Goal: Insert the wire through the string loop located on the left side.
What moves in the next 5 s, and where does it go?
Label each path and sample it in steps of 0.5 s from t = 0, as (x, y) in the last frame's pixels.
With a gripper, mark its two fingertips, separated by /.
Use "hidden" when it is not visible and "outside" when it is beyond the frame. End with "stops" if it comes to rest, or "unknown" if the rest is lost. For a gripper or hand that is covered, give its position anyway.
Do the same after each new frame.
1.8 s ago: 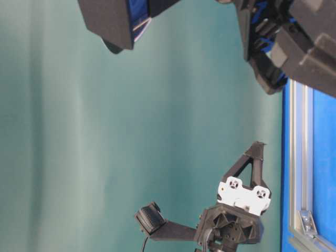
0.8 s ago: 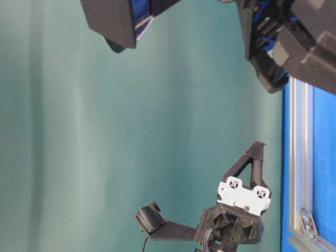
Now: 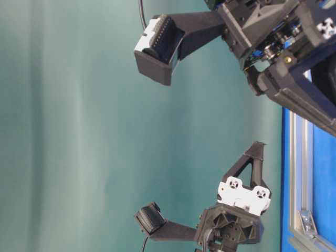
left gripper: (265, 144)/(261, 142) (265, 144)/(261, 142) (265, 144)/(261, 142) (265, 145)/(261, 143) (265, 145)/(261, 143) (265, 145)/(261, 143) (265, 145)/(261, 143) (265, 145)/(261, 143) (265, 145)/(261, 143) (265, 145)/(261, 143) (271, 155)/(267, 153)

